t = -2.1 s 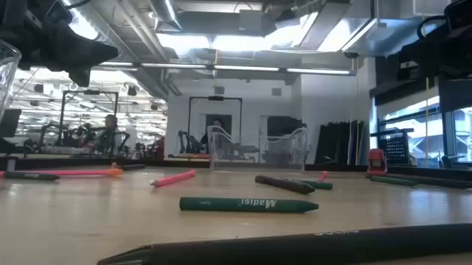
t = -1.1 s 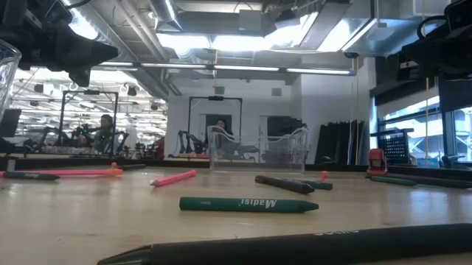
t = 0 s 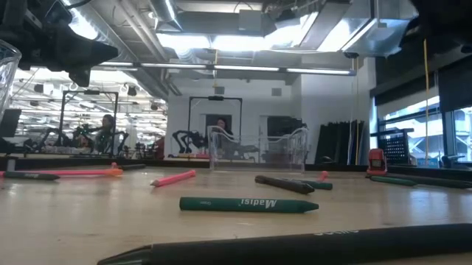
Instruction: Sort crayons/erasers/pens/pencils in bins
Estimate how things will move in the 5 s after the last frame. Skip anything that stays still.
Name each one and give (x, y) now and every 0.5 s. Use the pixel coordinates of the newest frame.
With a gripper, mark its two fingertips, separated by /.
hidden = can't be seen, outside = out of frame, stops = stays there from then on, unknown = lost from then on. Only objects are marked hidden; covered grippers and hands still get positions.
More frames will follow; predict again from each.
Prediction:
robot's left gripper: (116, 52)/(116, 52) (116, 52)/(116, 52) outside outside (124, 22)/(124, 22) (127, 22)/(127, 22) (121, 45)/(121, 45) (115, 58)/(114, 57) (117, 83)/(117, 81) (114, 126)/(114, 126) (113, 156)/(113, 157)
robot's right gripper: outside (389, 4)/(387, 6) (376, 26)/(376, 27) (375, 29)/(375, 30) (373, 26)/(372, 27) (352, 16)/(352, 18) (335, 1)/(334, 3) outside stops

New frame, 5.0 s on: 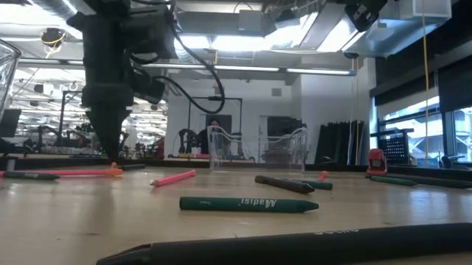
pink pencil with eraser cap: (60, 173) (60, 173) (60, 173) (61, 171) (62, 159) (62, 148) (51, 81) (38, 15) hidden hidden hidden
robot's left gripper: (113, 156)/(113, 157) (118, 158)/(118, 159) (114, 172)/(113, 174) (112, 176)/(112, 177) (112, 176)/(112, 177) (122, 148)/(122, 148) (122, 68)/(122, 68) outside outside outside outside

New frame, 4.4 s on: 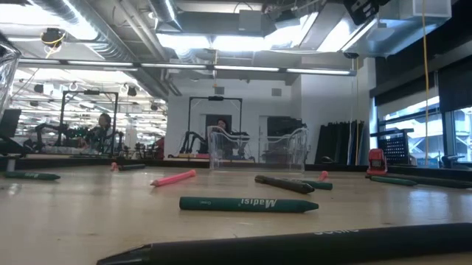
clear plastic bin: (7, 79) (7, 82) (8, 85) (11, 100) (12, 105) stops
robot's right gripper: outside outside outside outside outside outside (332, 45)/(332, 45) (305, 76)/(305, 76) (294, 112)/(298, 115) (289, 145)/(298, 148) (291, 179)/(299, 181)

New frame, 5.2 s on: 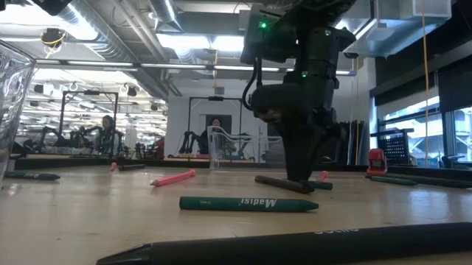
green crayon: (308, 184) (308, 183) (309, 183) (310, 183) (310, 183) (309, 174) (308, 159) (334, 85) hidden hidden hidden
robot's right gripper: (294, 188)/(302, 188) (300, 192)/(306, 192) (303, 192)/(305, 192) (303, 193)/(305, 192) (304, 193)/(306, 193) (300, 185)/(301, 185) (297, 159)/(298, 159) (318, 86)/(319, 88) (448, 18)/(449, 20) outside outside

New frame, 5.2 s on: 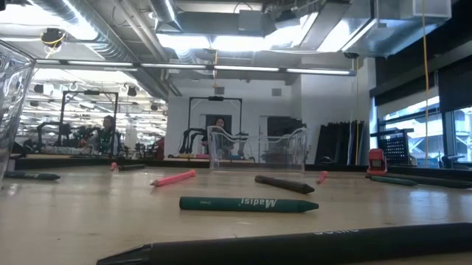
robot's right gripper: outside outside outside outside outside (369, 16)/(378, 29) (272, 50)/(281, 59) (257, 125)/(268, 127) (256, 162)/(267, 163) (256, 184)/(267, 183) (259, 187)/(268, 186)

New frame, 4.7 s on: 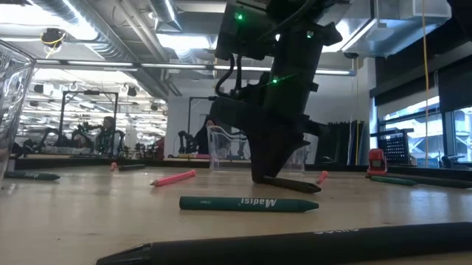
black pen: (288, 184) (286, 178) (285, 172) (272, 149) (256, 107) (257, 113) (255, 139) (255, 143) (254, 145) (255, 166) (255, 166)
robot's left gripper: outside outside outside outside outside (155, 10)/(154, 5) (159, 23)/(159, 20) (159, 23)/(159, 20) (158, 24)/(159, 20) (158, 24)/(159, 20) (151, 43)/(153, 39)
robot's right gripper: (256, 186)/(268, 185) (262, 187)/(267, 186) (257, 182)/(262, 182) (241, 147)/(245, 147) (232, 97)/(234, 97) (233, 111)/(234, 111) (237, 139)/(237, 138) (238, 143)/(239, 143) (240, 143)/(241, 142) (241, 143)/(242, 142) (237, 95)/(237, 95)

